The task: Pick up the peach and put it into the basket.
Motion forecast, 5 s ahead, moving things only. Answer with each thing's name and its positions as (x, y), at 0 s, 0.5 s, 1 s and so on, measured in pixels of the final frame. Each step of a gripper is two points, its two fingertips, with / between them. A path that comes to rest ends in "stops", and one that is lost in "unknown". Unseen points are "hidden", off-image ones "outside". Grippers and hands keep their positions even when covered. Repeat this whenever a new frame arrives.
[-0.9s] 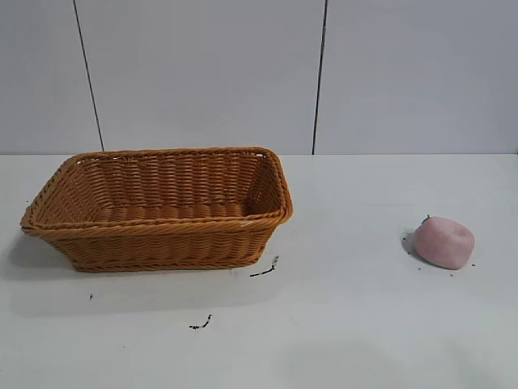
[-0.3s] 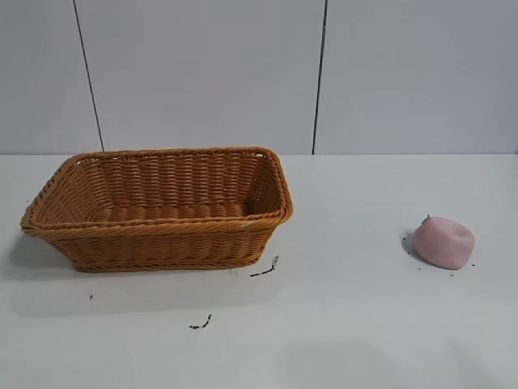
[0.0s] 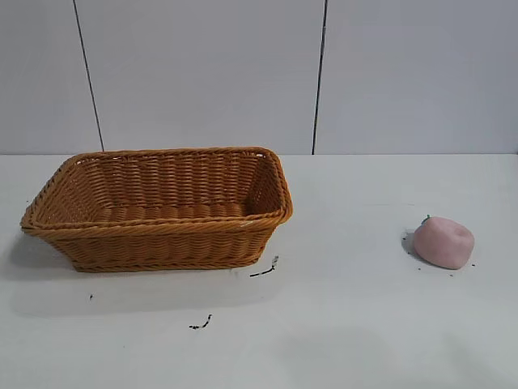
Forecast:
pink peach: (444, 242) (444, 242) (444, 242) (444, 242) (444, 242) (447, 236) (450, 229) (436, 133) (321, 68) (197, 148) (188, 217)
black robot gripper: outside outside (470, 184)/(516, 183) (442, 213)/(502, 212) (415, 242)/(489, 242) (425, 237)/(480, 231) (438, 230)/(472, 217) (427, 136)/(456, 118) (313, 71)/(343, 51) (188, 153)/(215, 134) (160, 210)/(216, 192)

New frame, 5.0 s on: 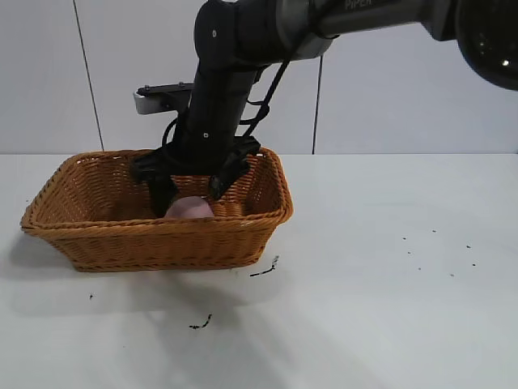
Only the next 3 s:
black robot gripper: (160, 217)/(215, 199) (152, 132)/(223, 116) (281, 96)/(346, 88) (374, 82)/(441, 82) (427, 54)/(505, 58) outside outside

